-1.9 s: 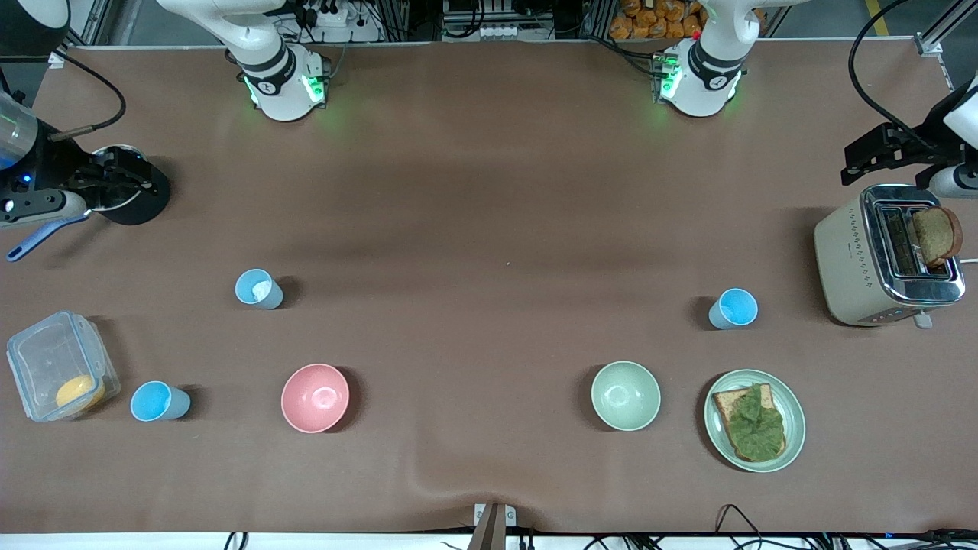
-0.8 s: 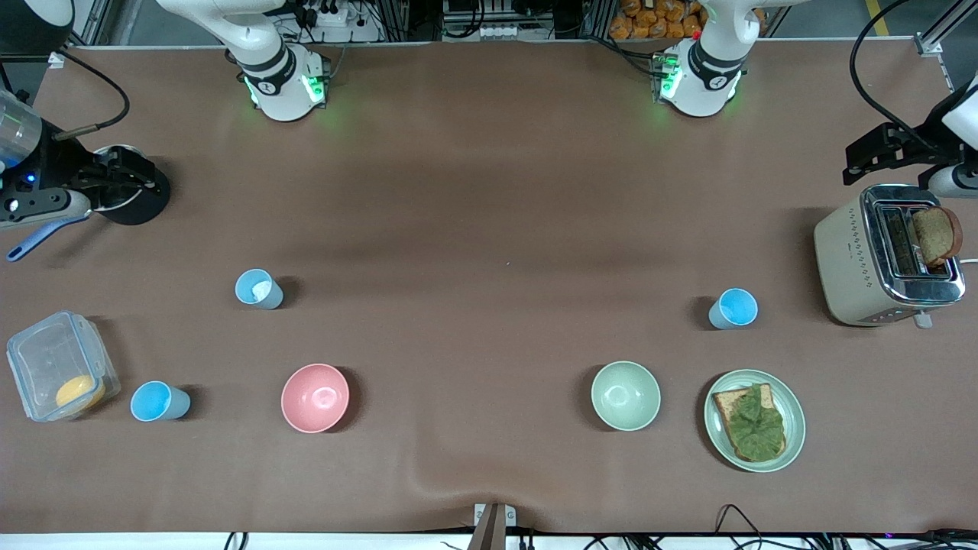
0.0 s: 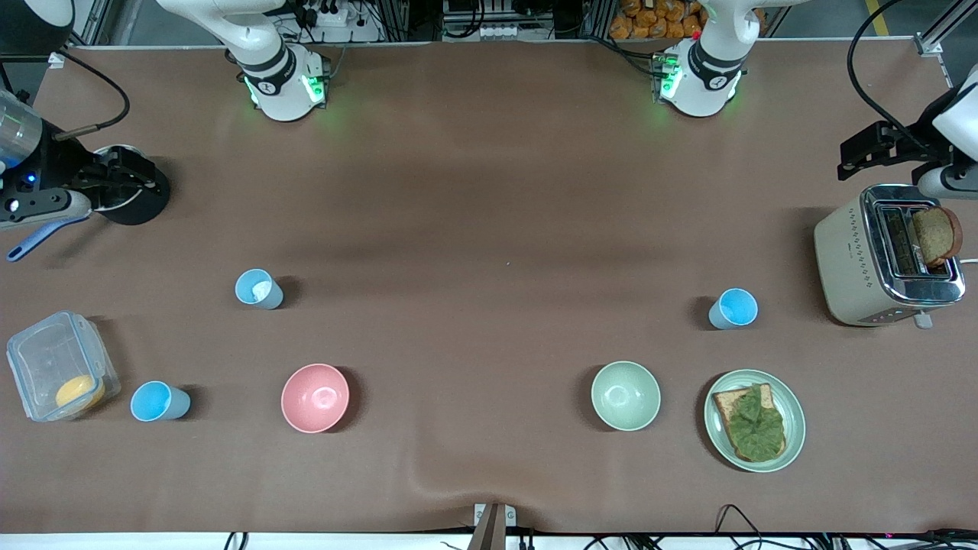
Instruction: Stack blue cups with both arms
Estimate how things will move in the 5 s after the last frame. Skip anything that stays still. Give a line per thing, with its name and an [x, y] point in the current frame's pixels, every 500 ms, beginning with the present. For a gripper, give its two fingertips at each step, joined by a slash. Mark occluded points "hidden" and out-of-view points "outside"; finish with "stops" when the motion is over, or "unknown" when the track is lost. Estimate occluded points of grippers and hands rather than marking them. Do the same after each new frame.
pale blue cup with white contents: [258, 289] [258, 289] [258, 289] [258, 289] [258, 289] [258, 289] [258, 289] [257, 288] [259, 283] [276, 271] [341, 269]
robot's left gripper: [841, 176]/[908, 180] [821, 206]/[882, 209] [792, 235]/[846, 239] [786, 269]/[837, 271] [768, 299]/[816, 301] [765, 314]/[812, 316] [757, 321]/[804, 323] [745, 323]/[789, 324] [738, 323]/[781, 323] stops
robot's right gripper: [100, 203]/[158, 191] [100, 203]/[158, 192] [100, 203]/[158, 192] [112, 202]/[169, 190] [176, 243]/[225, 230] [197, 287]/[238, 281] [208, 293]/[241, 292] [233, 291]/[238, 291] [239, 281]/[241, 281] [251, 269]/[253, 269] [315, 258]/[317, 258]

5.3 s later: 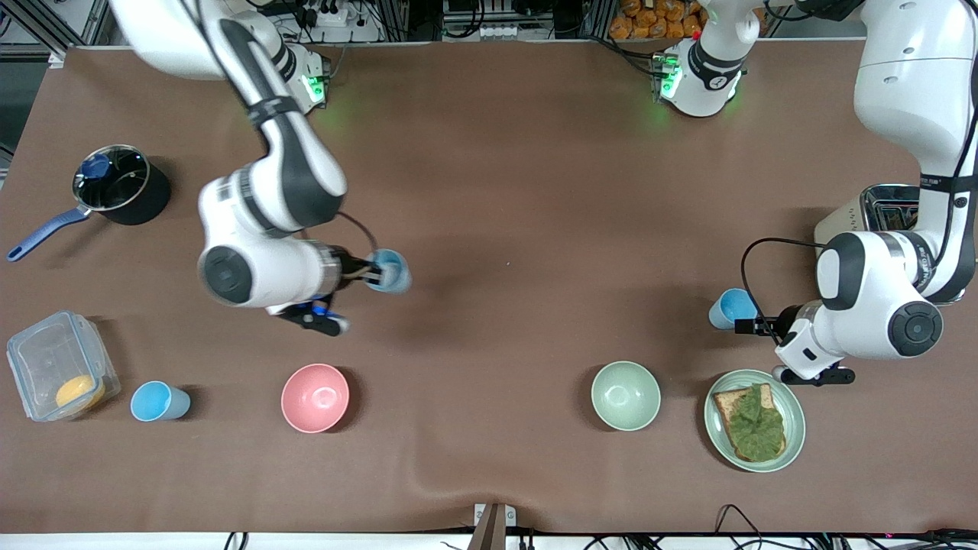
pale blue cup with white contents: [388, 272] [476, 272] [495, 275] stops
bright blue cup: [733, 309] [733, 309] [733, 309] [733, 309] [735, 311] [735, 316] [707, 306] [673, 276] [653, 240] [623, 215] [556, 234]
robot's left gripper: [739, 327]/[782, 326] [738, 316]/[779, 314] [732, 315]/[772, 314] [732, 316]/[765, 316] [743, 316]/[749, 316] [749, 319]/[750, 319] [727, 312]/[728, 312] [667, 277]/[668, 277] [647, 229]/[649, 228] [641, 208]/[643, 208] [567, 232]/[569, 231]
robot's right gripper: [372, 265]/[374, 266] [462, 263]/[464, 264] [484, 268]/[486, 268] [475, 269]/[491, 276] [425, 269]/[466, 281] [303, 237]/[355, 240] [171, 236]/[226, 227] [82, 211]/[142, 200] [74, 210]/[134, 202] [68, 225]/[129, 217] [72, 232]/[132, 224]

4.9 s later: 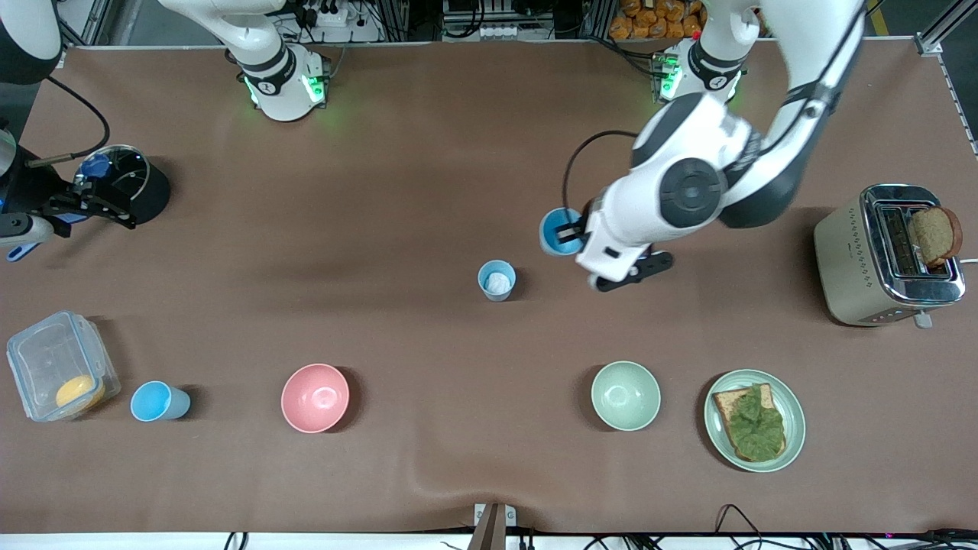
bright blue cup: [562, 232] [510, 247] [498, 261] [494, 268] [495, 272] stops
robot's left gripper: [575, 230]/[577, 229] [524, 245]/[526, 244] [513, 257]/[514, 256] [507, 261]/[508, 261] [510, 265]/[511, 265] [497, 274]/[524, 263] [531, 278]/[572, 257] [625, 260]/[673, 239] [724, 251]/[778, 238] [767, 239]/[827, 237] [795, 224]/[857, 224]

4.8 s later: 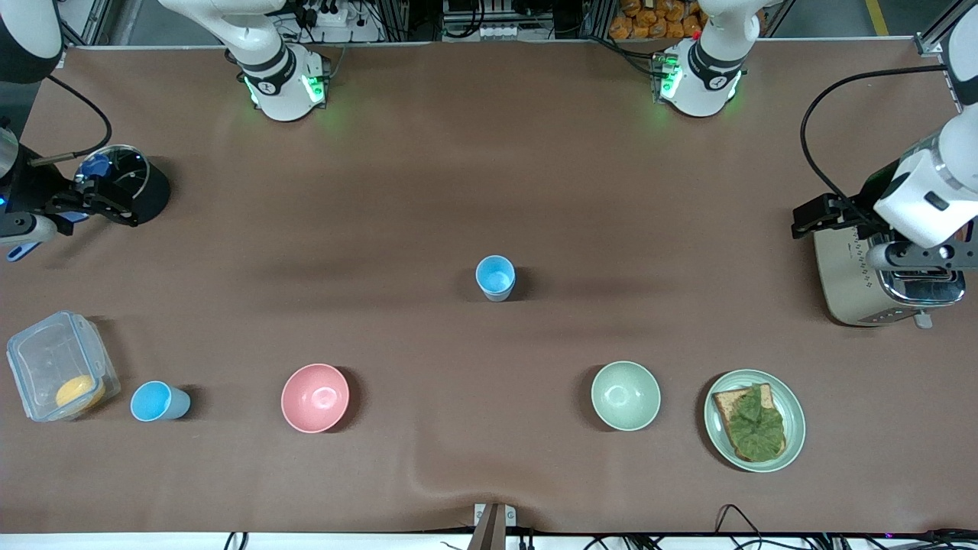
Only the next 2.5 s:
robot's left gripper: [796, 233]/[856, 233] [791, 209]/[855, 209] [808, 189]/[875, 196] [834, 192]/[902, 197] stops

